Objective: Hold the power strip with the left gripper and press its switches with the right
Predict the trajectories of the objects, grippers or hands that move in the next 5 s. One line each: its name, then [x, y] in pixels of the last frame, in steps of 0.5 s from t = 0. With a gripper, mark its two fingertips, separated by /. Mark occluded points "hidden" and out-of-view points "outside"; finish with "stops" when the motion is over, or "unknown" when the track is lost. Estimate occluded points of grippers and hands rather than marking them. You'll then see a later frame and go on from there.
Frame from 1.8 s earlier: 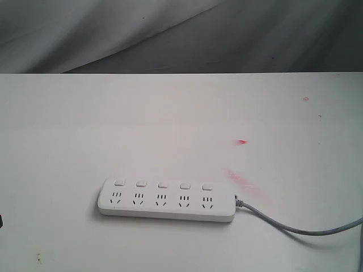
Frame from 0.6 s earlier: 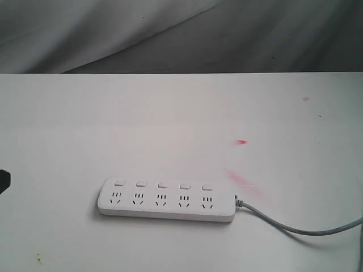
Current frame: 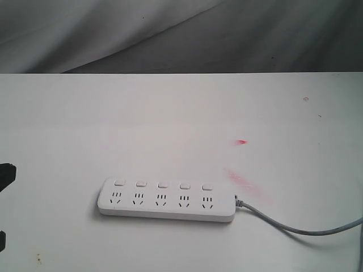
robot's left gripper: [13, 170]/[13, 170] [11, 172]/[11, 172] [49, 176]/[49, 176] [67, 177]/[67, 177] [77, 139]/[87, 186] [103, 173]/[96, 221] [114, 172]/[109, 217] [114, 165]/[110, 210] [114, 158]/[114, 202] [117, 154]/[114, 204] [109, 171]/[107, 219]

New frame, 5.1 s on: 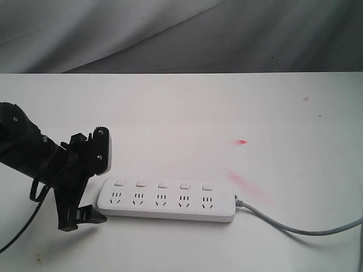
robot's left gripper: [106, 170]/[104, 219] [112, 178]/[108, 225] [114, 175]/[110, 221] [111, 175]/[107, 218] [112, 178]/[108, 221] [112, 184]/[109, 219] stops
robot's right gripper: outside outside outside outside outside outside outside outside outside outside [331, 88]/[331, 88]

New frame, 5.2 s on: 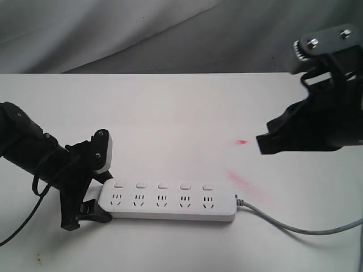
robot's right gripper: [277, 127]/[277, 127] [216, 123]/[216, 123] [160, 139]/[160, 139] [130, 159]/[137, 146] [116, 172]/[124, 156] [114, 182]/[122, 165] [115, 180]/[124, 163] [115, 180]/[124, 164] [115, 182]/[124, 165] [117, 184]/[124, 167] [118, 186]/[125, 169]

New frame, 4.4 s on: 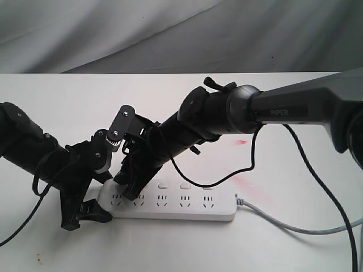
robot's right gripper: [117, 184]/[124, 167] [118, 185]/[125, 168] [116, 187]/[123, 171] [111, 178]/[118, 161] [136, 170]/[144, 154] [138, 179]/[145, 163] [139, 180]/[147, 164] [137, 183]/[144, 166] [136, 185]/[143, 168] [138, 187]/[145, 171] [140, 185]/[147, 169]

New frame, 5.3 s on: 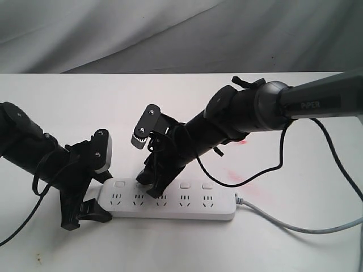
robot's right gripper: [141, 185]/[149, 169] [146, 161]/[153, 145] [162, 174]/[169, 158] [158, 179]/[165, 163] [159, 180]/[166, 163] [158, 186]/[165, 170] [157, 189]/[164, 173] [159, 191]/[166, 176] [159, 186]/[167, 170] [165, 170]/[173, 154] [179, 179]/[186, 163]

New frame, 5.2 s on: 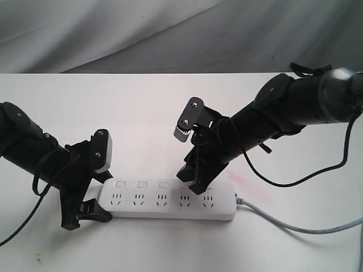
robot's right gripper: [179, 179]/[187, 163] [181, 174]/[188, 159] [181, 176]/[188, 160] [182, 179]/[189, 163] [182, 184]/[188, 169] [181, 191]/[188, 176] [181, 193]/[189, 179] [183, 192]/[191, 178] [185, 168]/[193, 153] [204, 170]/[212, 155] [206, 180]/[213, 165]

